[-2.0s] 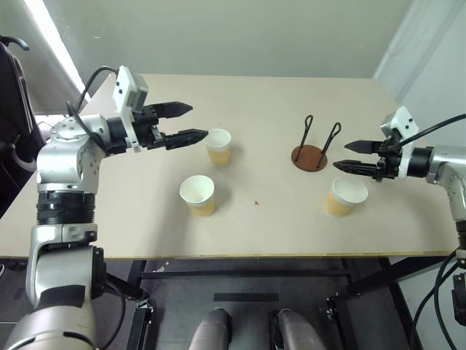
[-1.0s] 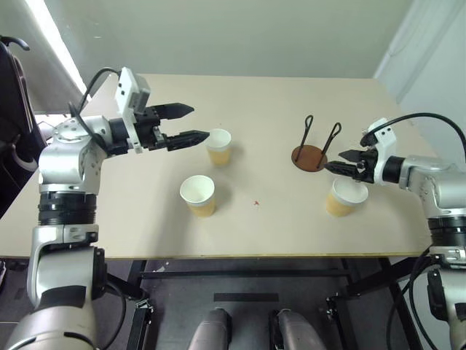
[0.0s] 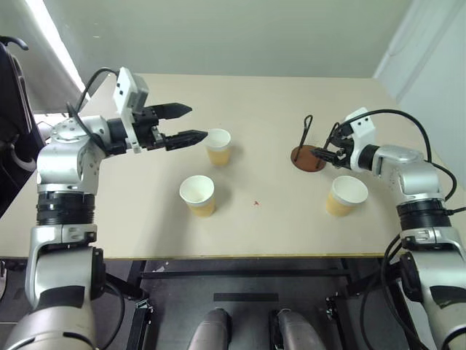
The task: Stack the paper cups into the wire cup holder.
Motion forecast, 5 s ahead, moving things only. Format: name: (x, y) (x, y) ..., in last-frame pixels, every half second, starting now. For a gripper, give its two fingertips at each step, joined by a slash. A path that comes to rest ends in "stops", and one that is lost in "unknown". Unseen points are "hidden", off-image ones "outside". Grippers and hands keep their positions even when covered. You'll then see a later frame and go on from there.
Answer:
wire cup holder with wooden base: (312, 149) (306, 149) (296, 150) (282, 171) (271, 182) (268, 182) (269, 180) (269, 179) stops
left gripper: (192, 109)/(208, 133) (192, 109)/(208, 133) (198, 132)/(205, 157) (195, 143)/(197, 171) (196, 147)/(197, 175) (197, 148)/(198, 176) (199, 146)/(200, 175) (198, 114)/(203, 149) (190, 116)/(195, 151) (199, 124)/(204, 157) (203, 130)/(207, 161)
right gripper: (327, 140)/(310, 151) (314, 144)/(307, 147) (303, 144)/(299, 147) (291, 164)/(290, 168) (280, 175)/(279, 179) (280, 171)/(278, 187) (288, 166)/(284, 190) (312, 125)/(302, 157) (315, 107)/(304, 142) (317, 98)/(307, 137) (319, 94)/(307, 135)

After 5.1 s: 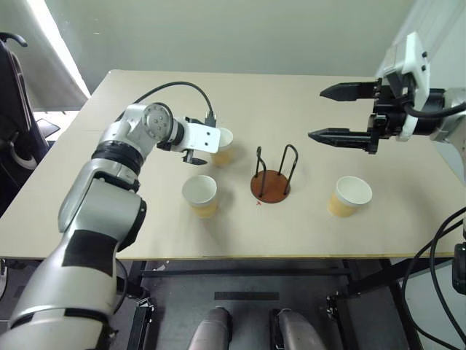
yellow paper cup: (220, 147) (234, 127) (251, 103) (266, 90) (269, 122) (274, 134) (273, 144) (277, 172) stops
left gripper: (204, 131)/(208, 162) (221, 122)/(225, 141) (239, 101)/(244, 116) (255, 91)/(260, 103) (258, 121)/(262, 133) (263, 132)/(266, 143) (264, 135)/(265, 149) (276, 119)/(269, 148) (264, 83)/(265, 116) (232, 113)/(230, 146) (220, 121)/(218, 154)
right gripper: (320, 94)/(307, 134) (322, 102)/(310, 141) (324, 113)/(313, 151) (327, 122)/(316, 160) (332, 129)/(317, 167) (333, 131)/(317, 168) (333, 131)/(316, 168) (335, 135)/(319, 172) (341, 158)/(331, 196) (350, 177)/(347, 214) (351, 188)/(348, 211)

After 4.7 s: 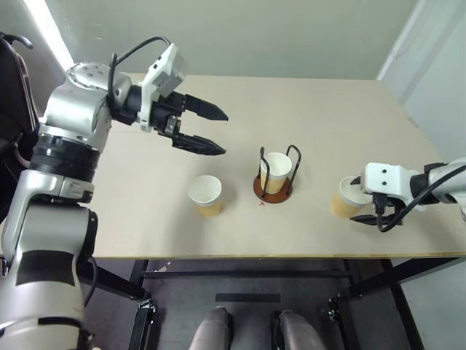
wire cup holder with wooden base: (277, 179) (277, 179) (274, 179) (272, 179) (272, 179) (272, 179) (272, 179) (272, 179) (267, 180) stops
yellow paper cup: (275, 172) (275, 172) (273, 172) (272, 172) (272, 172) (271, 174) (271, 174) (271, 174) (267, 174) (265, 174) (263, 174)
yellow paper cup: (353, 197) (352, 192) (338, 141) (309, 121) (288, 136) (281, 152) (276, 161) (272, 168) (269, 168) (266, 168) (264, 168)
yellow paper cup: (207, 195) (207, 195) (204, 196) (202, 196) (202, 196) (202, 196) (202, 196) (202, 196) (197, 197) stops
left gripper: (229, 119)/(226, 152) (214, 123)/(212, 156) (206, 122)/(205, 155) (204, 120)/(203, 153) (203, 120)/(203, 153) (205, 120)/(204, 153) (205, 121)/(205, 154) (205, 122)/(205, 155) (178, 123)/(176, 159) (164, 130)/(165, 166) (151, 137)/(154, 172)
right gripper: (350, 183)/(349, 218) (351, 191)/(347, 207) (342, 147)/(333, 157) (314, 128)/(305, 138) (293, 142)/(287, 152) (285, 158)/(280, 168) (274, 146)/(272, 170) (264, 125)/(260, 162) (248, 131)/(245, 171) (224, 153)/(227, 191) (201, 175)/(208, 211)

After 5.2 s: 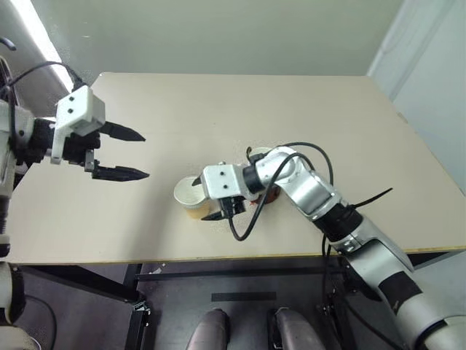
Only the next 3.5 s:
yellow paper cup: (193, 197) (199, 187) (206, 174) (230, 160) (255, 146) (272, 141) (271, 150) (269, 163)
left gripper: (146, 140)/(150, 175) (150, 138)/(155, 172) (156, 136)/(160, 171) (163, 126)/(167, 161) (170, 116)/(175, 151) (173, 106)/(179, 141) stops
right gripper: (192, 184)/(201, 219) (200, 184)/(204, 207) (208, 182)/(206, 190) (234, 166)/(231, 175) (259, 151)/(256, 161) (276, 145)/(272, 155) (275, 157)/(274, 166) (251, 104)/(252, 130)

